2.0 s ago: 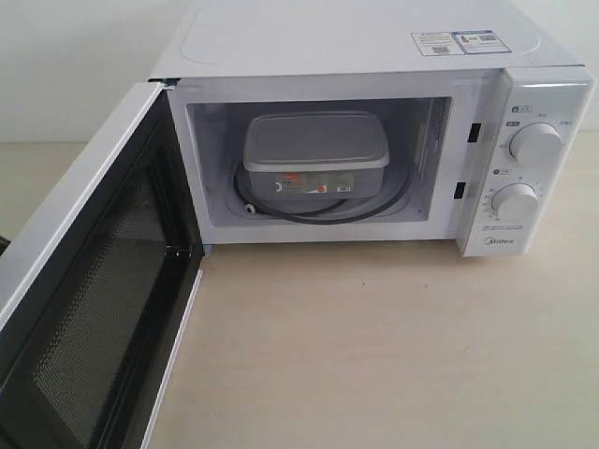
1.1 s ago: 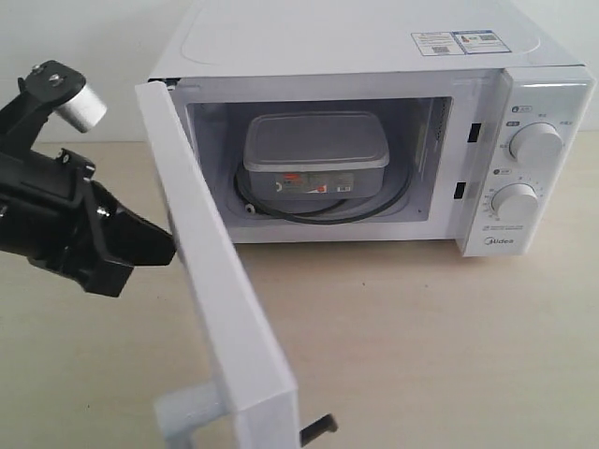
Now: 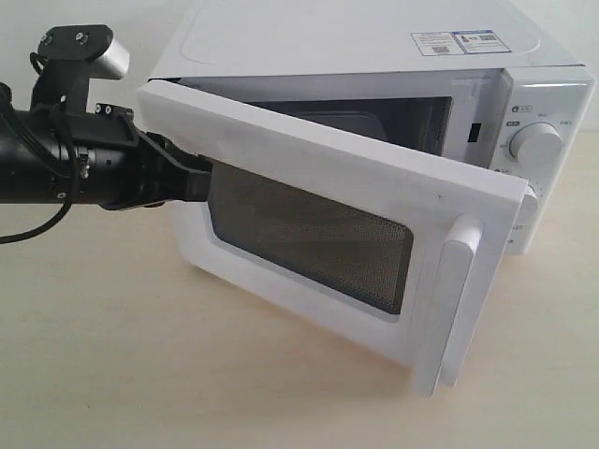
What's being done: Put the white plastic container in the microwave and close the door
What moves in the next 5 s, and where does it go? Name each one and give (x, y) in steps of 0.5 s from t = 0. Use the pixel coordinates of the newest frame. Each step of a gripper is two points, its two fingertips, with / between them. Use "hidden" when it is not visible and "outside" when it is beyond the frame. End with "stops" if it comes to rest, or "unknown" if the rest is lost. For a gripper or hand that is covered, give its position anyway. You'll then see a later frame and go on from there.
white microwave door: (320, 234) (322, 227) (323, 221) stops
robot's left gripper: (212, 175)/(215, 176) (226, 174)/(229, 174) (94, 172)/(97, 174) outside outside outside outside outside outside outside outside
robot's right gripper: outside outside outside outside outside outside outside outside outside outside (572, 368)/(573, 368)

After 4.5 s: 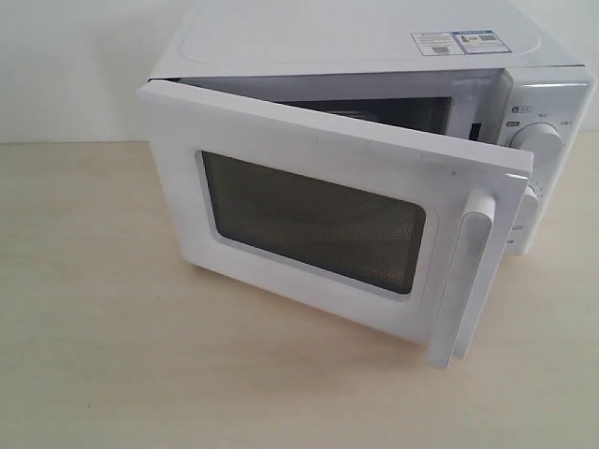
white microwave door: (324, 220) (324, 220) (324, 220) (325, 209) (328, 191) (328, 185) (328, 183) (328, 180) (328, 176) (328, 172) (328, 171)
robot's right gripper: outside (572, 368)/(573, 368) (471, 234)/(472, 234) (439, 161)/(440, 161) (484, 105)/(484, 105) (409, 119)/(410, 119) (401, 131)/(401, 131) (430, 110)/(431, 110) (417, 105)/(418, 105) (419, 97)/(419, 97) (409, 112)/(409, 112)

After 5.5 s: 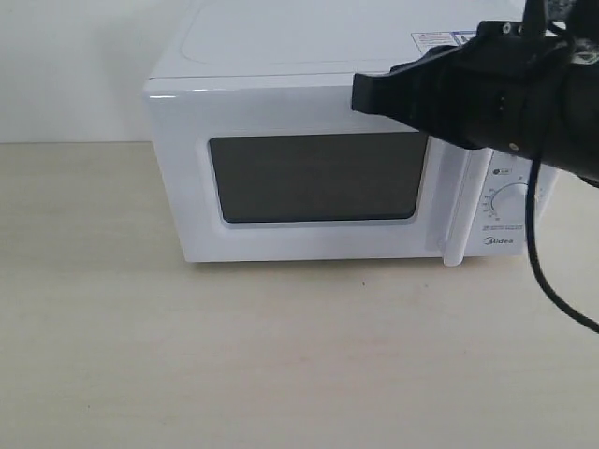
robot's right gripper: (396, 76)/(396, 76) (433, 141)/(434, 140) (404, 196)/(405, 196) stops

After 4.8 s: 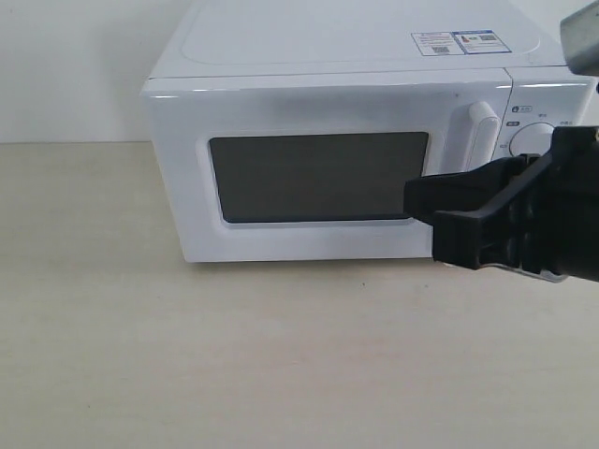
robot's right gripper: (407, 194)/(407, 193) (407, 194)/(407, 193) (407, 194)/(407, 193) (407, 194)/(407, 193) (409, 190)/(409, 190) outside outside outside outside outside outside

